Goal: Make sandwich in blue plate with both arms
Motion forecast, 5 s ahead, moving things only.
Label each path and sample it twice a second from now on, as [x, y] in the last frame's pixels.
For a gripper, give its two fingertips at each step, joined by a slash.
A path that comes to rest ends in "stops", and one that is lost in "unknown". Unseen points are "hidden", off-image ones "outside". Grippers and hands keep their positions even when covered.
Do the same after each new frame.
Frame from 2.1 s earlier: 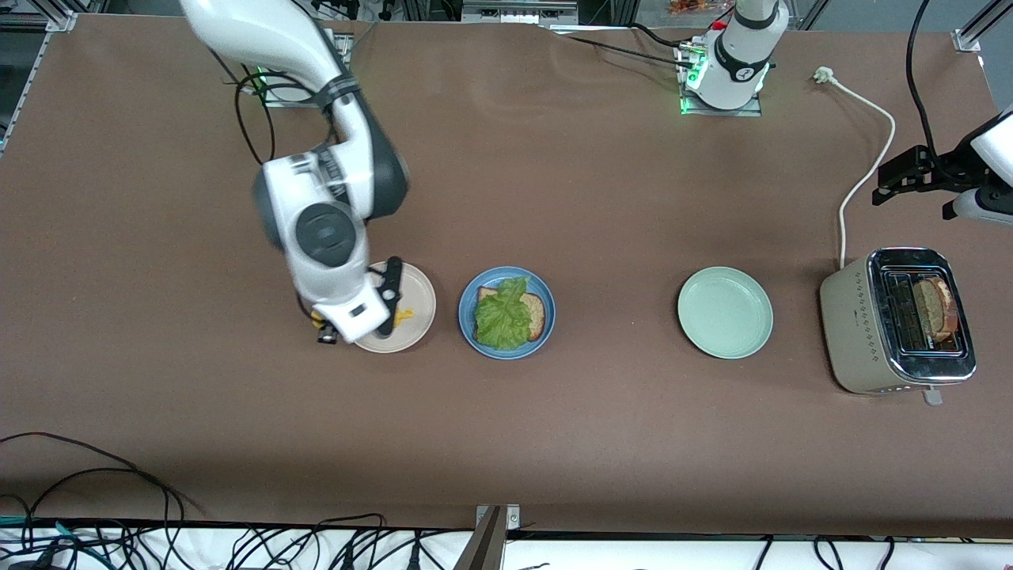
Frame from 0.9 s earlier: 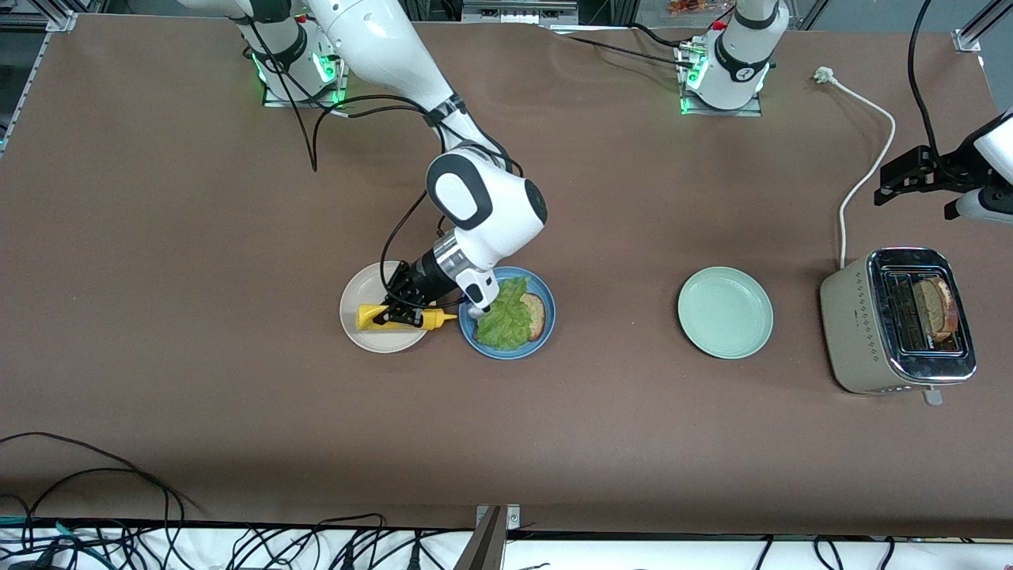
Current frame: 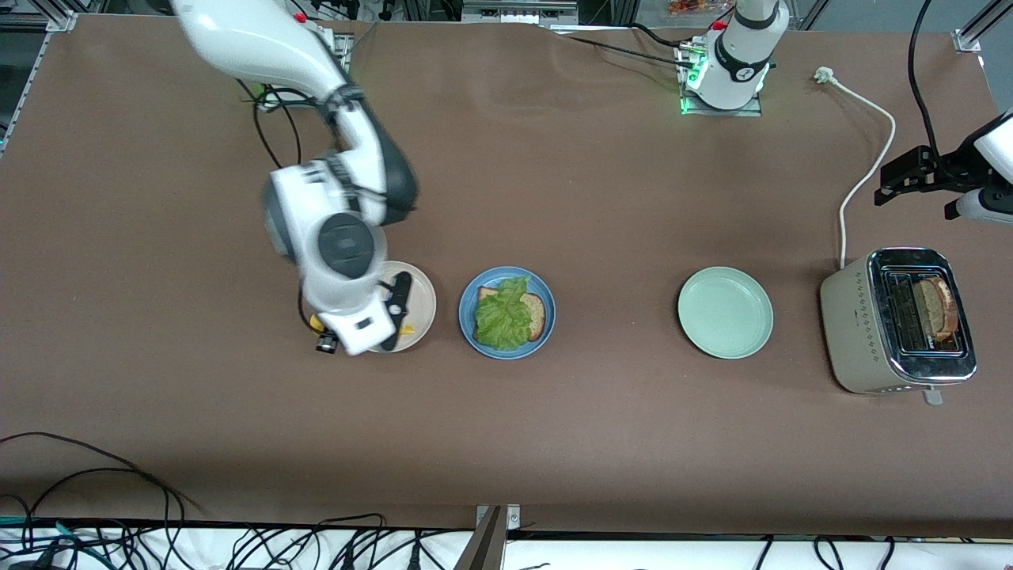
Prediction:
yellow mustard bottle: [345, 325] [318, 323] [290, 322] [281, 321] [292, 323] [298, 325] stops
robot's left gripper: [879, 199]/[944, 212] [879, 199]/[944, 212] [878, 199]/[943, 212] [883, 200]/[948, 212] [880, 205]/[943, 217] [881, 205]/[944, 217] [904, 226]/[966, 233] [940, 292]/[1000, 292] [921, 311]/[971, 312] [934, 312]/[944, 312] [945, 309]/[952, 310]
robot's right gripper: [333, 329]/[336, 322] [323, 325]/[325, 317] [290, 324]/[290, 316] [288, 326]/[287, 319] [308, 327]/[306, 320] [313, 330]/[312, 323] [314, 341]/[312, 323] [287, 362]/[284, 319] [208, 361]/[208, 315] [142, 330]/[165, 287] [140, 269]/[184, 245]

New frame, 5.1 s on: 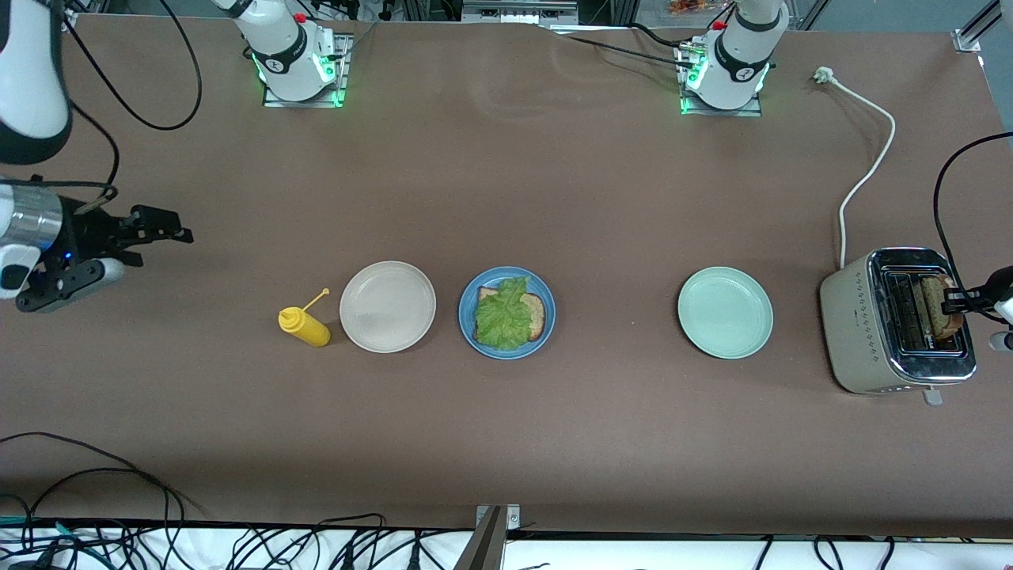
toasted bread slice: [940, 307] [961, 290] [942, 281] [856, 282] [762, 282] [658, 278] [554, 274] [513, 279] [508, 290] [503, 301] [504, 303]
robot's left gripper: [945, 309]/[953, 309] [969, 295]/[975, 295] [985, 274]/[992, 275] [893, 277]/[898, 279] [773, 274]/[777, 277] [660, 271]/[662, 273] [565, 283]/[567, 284] [529, 287]/[531, 289] [523, 300]/[525, 301] [523, 307]/[526, 309] [528, 311]/[543, 327]
robot's right gripper: [142, 263]/[187, 240] [139, 228]/[194, 216] [131, 204]/[190, 194] [89, 190]/[153, 180] [42, 204]/[106, 189] [38, 207]/[99, 193] [44, 207]/[104, 192] [62, 209]/[125, 192] [69, 211]/[131, 194] stops

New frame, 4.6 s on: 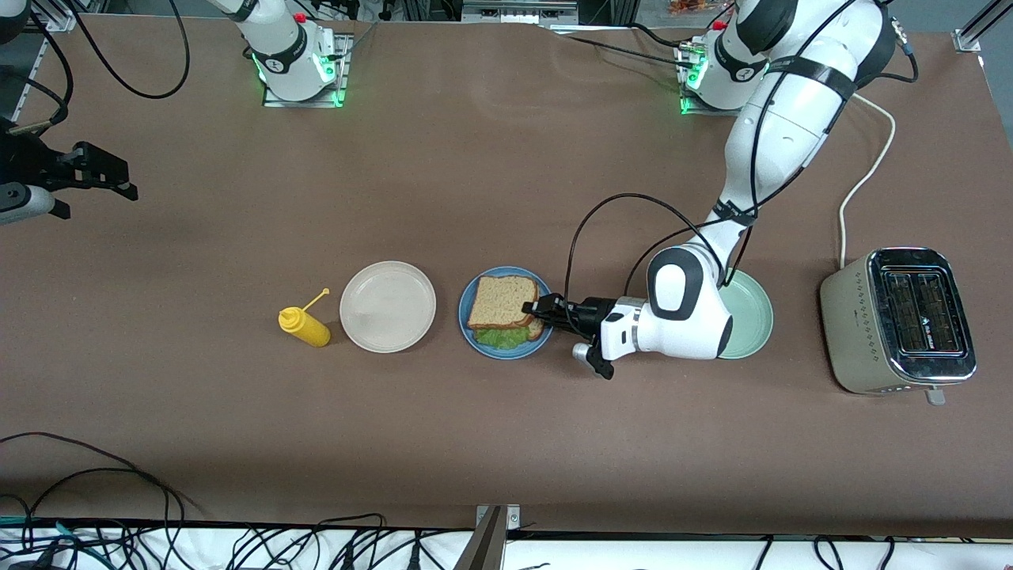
robot's left gripper: [523, 307]/[526, 310] [531, 312]/[547, 330] [563, 319]/[588, 348] [625, 324]/[653, 357] [683, 291]/[725, 323] [784, 253]/[840, 280] [821, 168]/[886, 189] [818, 166]/[882, 186] [833, 167]/[898, 185] [836, 166]/[900, 183] [820, 163]/[885, 177]

